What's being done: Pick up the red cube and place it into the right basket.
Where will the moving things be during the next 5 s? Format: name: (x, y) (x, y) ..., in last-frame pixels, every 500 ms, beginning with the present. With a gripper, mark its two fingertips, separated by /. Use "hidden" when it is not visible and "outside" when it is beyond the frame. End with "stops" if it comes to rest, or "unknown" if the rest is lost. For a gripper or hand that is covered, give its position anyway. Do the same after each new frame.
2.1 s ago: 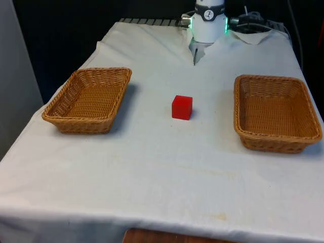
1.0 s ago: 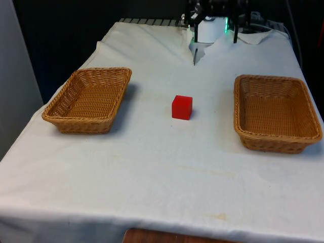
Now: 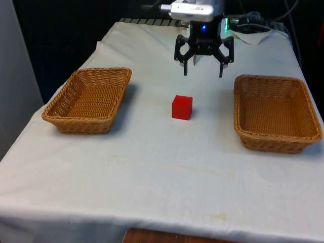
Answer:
red cube: (182, 107) (182, 107) (182, 107) (182, 107) (182, 107) (181, 106) (179, 96) (176, 80) (163, 68) (145, 65) (128, 67)
black robot gripper: (185, 75)/(221, 77) (172, 86)/(206, 89) (167, 93)/(200, 97) (167, 101)/(199, 105) (169, 106)/(195, 110) (171, 107)/(191, 110) (169, 98)/(189, 100) (165, 82)/(186, 84) (153, 70)/(174, 73) (135, 66)/(155, 69) (119, 68)/(139, 71)

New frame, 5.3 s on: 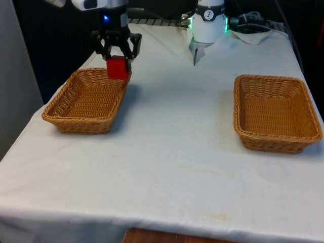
red cube: (118, 68) (103, 75) (90, 83) (91, 93) (86, 87) (88, 90) (90, 93) stops
black robot gripper: (109, 69)/(129, 72) (93, 75)/(113, 79) (80, 84)/(100, 87) (82, 93)/(101, 97) (77, 87)/(96, 91) (78, 90)/(97, 93) (80, 92)/(100, 96) (78, 90)/(104, 94) (78, 86)/(108, 89) (90, 78)/(120, 80) (105, 78)/(138, 79)

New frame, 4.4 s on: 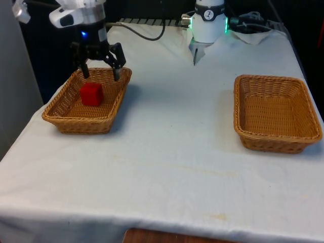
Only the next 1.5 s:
black robot gripper: (87, 78)/(117, 80) (102, 78)/(134, 79) (119, 78)/(152, 78) (137, 79)/(171, 77)

